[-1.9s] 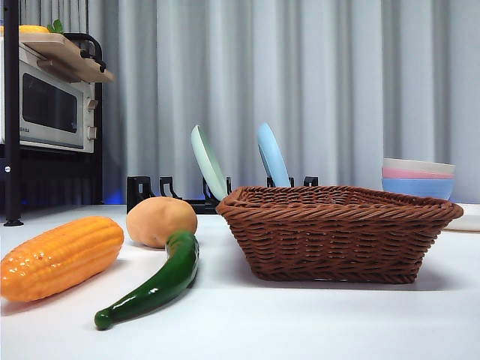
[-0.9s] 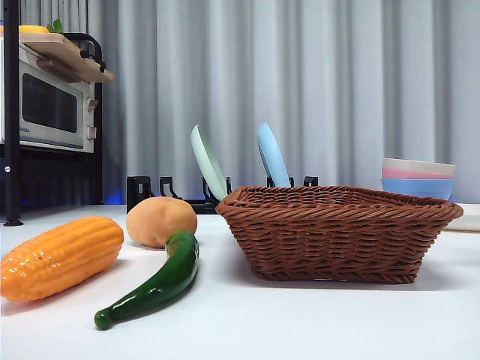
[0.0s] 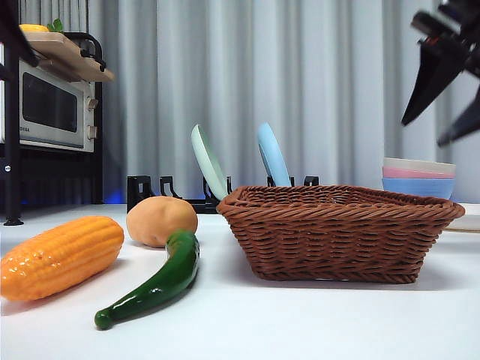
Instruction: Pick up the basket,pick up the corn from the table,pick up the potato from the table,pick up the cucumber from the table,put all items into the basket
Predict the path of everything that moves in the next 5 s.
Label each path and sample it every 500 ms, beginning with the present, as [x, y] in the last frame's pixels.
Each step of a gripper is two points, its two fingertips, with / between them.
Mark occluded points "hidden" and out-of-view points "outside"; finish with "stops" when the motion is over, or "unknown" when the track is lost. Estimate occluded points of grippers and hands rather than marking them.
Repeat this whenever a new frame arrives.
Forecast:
brown wicker basket: [338, 234] [339, 234] [359, 216] [382, 94] [404, 66] [404, 68] [404, 69] [371, 111] [341, 127] stops
tan potato: [161, 222] [161, 222] [161, 222] [161, 222] [162, 222] [164, 221] [164, 221] [207, 64] [288, 52] [287, 101] [293, 113]
left gripper: [13, 79]/[37, 65] [17, 86]/[66, 54] [35, 94]/[90, 60] [98, 166]/[157, 130] [124, 192]/[187, 165] [134, 222]/[188, 196] [138, 232]/[189, 208] [181, 74]/[233, 59] [260, 54]/[323, 38] [258, 98]/[325, 90] [245, 21]/[307, 0]
right gripper: [403, 124]/[439, 144] [368, 190]/[416, 211] [378, 195]/[389, 200] [421, 75]/[431, 81] [457, 34]/[467, 41] [458, 37]/[468, 43] [459, 38]/[469, 44] [404, 91]/[414, 97] [366, 111]/[377, 116] [367, 107]/[377, 112] [368, 107]/[379, 112]

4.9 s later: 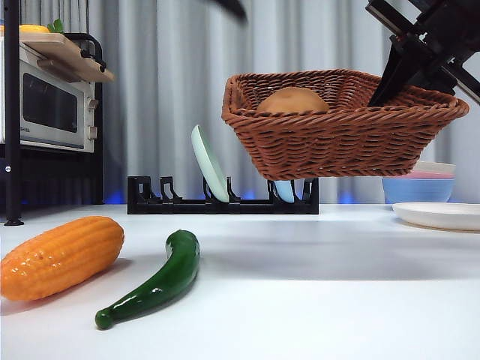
brown wicker basket: [343, 124] [343, 124] [343, 124] [343, 124] [343, 124] [334, 124] [329, 128] [329, 129] [314, 110] [338, 104] [359, 112]
tan potato: [293, 113] [293, 113] [293, 113] [293, 113] [293, 113] [283, 112] [279, 112] [281, 113] [274, 100] [302, 97] [321, 104]
orange-yellow corn cob: [61, 259] [61, 259] [61, 259] [60, 259] [74, 106] [182, 25] [252, 65] [258, 104] [255, 94] [288, 90] [308, 100]
left gripper: [245, 21]/[307, 0] outside [25, 212]/[110, 202] [37, 246]/[122, 246] [61, 94]/[119, 93] [166, 21]/[212, 10] [234, 68]/[277, 56] outside outside [112, 171]/[201, 179] [128, 224]/[208, 215]
right gripper: [368, 107]/[379, 112] [368, 107]/[379, 112] [368, 107]/[379, 112] [368, 107]/[379, 112] [368, 107]/[379, 112] [359, 106]/[369, 111] [352, 107]/[363, 113] [352, 108]/[362, 114] [343, 98]/[354, 103] [372, 95]/[382, 101] [392, 103]/[402, 108]

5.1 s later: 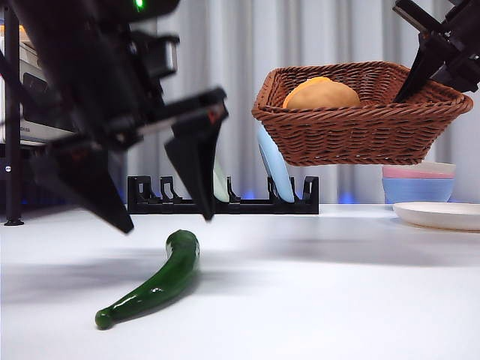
brown wicker basket: [361, 113] [367, 114] [356, 117] [314, 119] [292, 119] [296, 186] [303, 233] stops
tan potato: [323, 105] [330, 106] [317, 106] [272, 98] [252, 92] [260, 164] [268, 216] stops
green cucumber: [159, 282] [144, 200] [135, 148] [275, 42] hidden [293, 216] [296, 220] stops
left gripper: [130, 232]/[209, 220] [144, 181]/[207, 176] [154, 148]/[206, 148] [277, 30]/[308, 16] [270, 15]/[312, 7] outside outside outside outside outside [37, 30]/[47, 25]
right gripper: [394, 103]/[403, 109] [402, 104]/[411, 109] [390, 103]/[400, 108] [351, 96]/[361, 101] [335, 92]/[345, 97] [339, 161]/[350, 166] [334, 184]/[376, 203] [357, 61]/[404, 89] outside outside outside

